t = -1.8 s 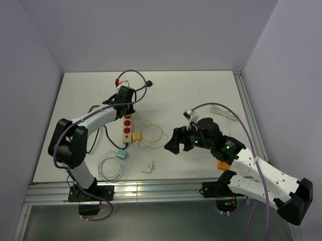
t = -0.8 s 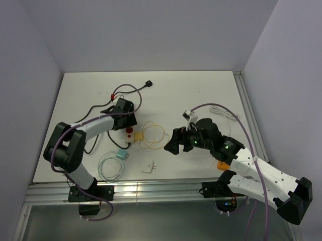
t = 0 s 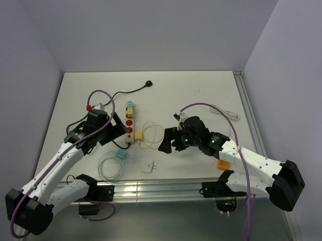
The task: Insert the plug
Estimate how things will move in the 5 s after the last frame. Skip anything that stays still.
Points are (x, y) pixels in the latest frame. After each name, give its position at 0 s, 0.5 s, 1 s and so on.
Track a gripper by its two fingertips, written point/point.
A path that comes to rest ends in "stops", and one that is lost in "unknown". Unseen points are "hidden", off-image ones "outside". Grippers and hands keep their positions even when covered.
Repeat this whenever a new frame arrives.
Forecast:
teal charger with cable: (122, 154) (122, 154) (122, 154) (122, 154) (122, 154) hidden (133, 146) (151, 142) (159, 146) (158, 148) (159, 149)
robot's left gripper: (113, 138)/(127, 130) (114, 157)/(123, 151) (115, 153)/(126, 148) (117, 153)/(127, 149) (118, 154)/(129, 150) (123, 154)/(129, 152) (128, 150)/(134, 148) (149, 145)/(155, 146) (156, 146)/(163, 149) (154, 149)/(160, 152) (155, 149)/(161, 153)
robot's right gripper: (159, 149)/(172, 145) (159, 147)/(172, 144) (161, 149)/(173, 145) (161, 149)/(173, 145) (160, 150)/(173, 146) (160, 150)/(172, 146) (156, 151)/(168, 147) (150, 145)/(161, 144) (158, 147)/(168, 146) (161, 140)/(170, 141) (161, 141)/(169, 141)

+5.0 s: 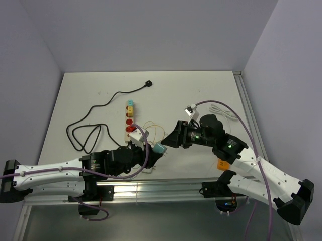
teal charger with cable: (159, 149) (159, 149) (163, 157) (168, 166) (170, 168) (169, 167) (151, 145) (136, 128) hidden hidden hidden
robot's left gripper: (155, 149)/(161, 153) (154, 149)/(161, 153) (147, 141)/(158, 156) (164, 157)/(170, 174) (166, 160)/(169, 171) (169, 168)/(169, 170) (150, 140)/(153, 142) (119, 129)/(123, 128) (118, 126)/(122, 125) (123, 124)/(127, 124) (125, 118)/(130, 118)
robot's right gripper: (161, 142)/(168, 142) (158, 148)/(161, 148) (162, 157)/(165, 154) (170, 169)/(169, 164) (170, 169)/(169, 164) (169, 168)/(168, 163) (167, 158)/(174, 146) (176, 145)/(192, 143) stops

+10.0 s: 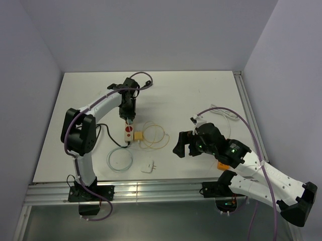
yellow charger with cable: (138, 136) (138, 136) (138, 136) (138, 136) (138, 136) (144, 138) (153, 141) (162, 145) (163, 142) (165, 141) (161, 135)
robot's left gripper: (127, 122)/(131, 122) (127, 123)/(131, 123) (126, 123)/(132, 122) (116, 118)/(133, 117) (108, 111)/(125, 113) (122, 126)/(134, 126) (135, 129)/(138, 121) (147, 129)/(155, 136) (155, 134)/(168, 149) (151, 129)/(165, 143) (150, 129)/(167, 142)
robot's right gripper: (174, 150)/(189, 147) (173, 151)/(188, 147) (173, 150)/(188, 147) (169, 150)/(184, 147) (147, 137)/(160, 136) (149, 136)/(149, 136) (154, 120)/(154, 120) (158, 117)/(158, 117) (163, 117)/(163, 117) (165, 118)/(165, 118) (166, 117)/(166, 117)

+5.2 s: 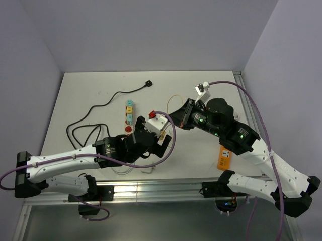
yellow charger with cable: (162, 135) (163, 135) hidden hidden hidden (152, 134) (128, 127) (124, 127) (125, 129) (126, 128) (128, 128)
robot's left gripper: (150, 129)/(167, 141) (152, 130)/(169, 143) (155, 130)/(170, 141) (156, 131)/(170, 141) (162, 135)/(165, 137) (153, 135)/(156, 137) (126, 120)/(130, 121) (122, 123)/(126, 124) (121, 129)/(125, 129) (123, 124)/(126, 123) (126, 124)/(129, 124)
robot's right gripper: (166, 117)/(166, 117) (166, 117)/(166, 117) (166, 117)/(166, 117) (166, 117)/(166, 117) (166, 118)/(166, 118) (165, 117)/(179, 120) (173, 130)/(188, 131) (174, 139)/(188, 140) (174, 141)/(187, 142) stops

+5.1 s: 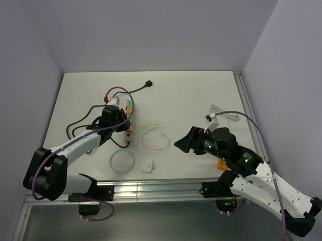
white power strip with red sockets: (129, 123) (129, 123) (129, 123) (129, 123) (129, 123) (129, 123) (131, 122) (135, 121) stops
teal charger with cable: (129, 118) (129, 118) (129, 118) hidden hidden hidden hidden hidden hidden (136, 116) (136, 116)
robot's left gripper: (126, 124)/(130, 123) (126, 124)/(130, 123) (126, 123)/(130, 123) (125, 123)/(128, 123) (126, 124)/(130, 123) (127, 125)/(131, 124) (129, 124)/(133, 123) (133, 126)/(137, 125) (134, 126)/(138, 125) (134, 126)/(138, 124) (128, 140)/(139, 138)

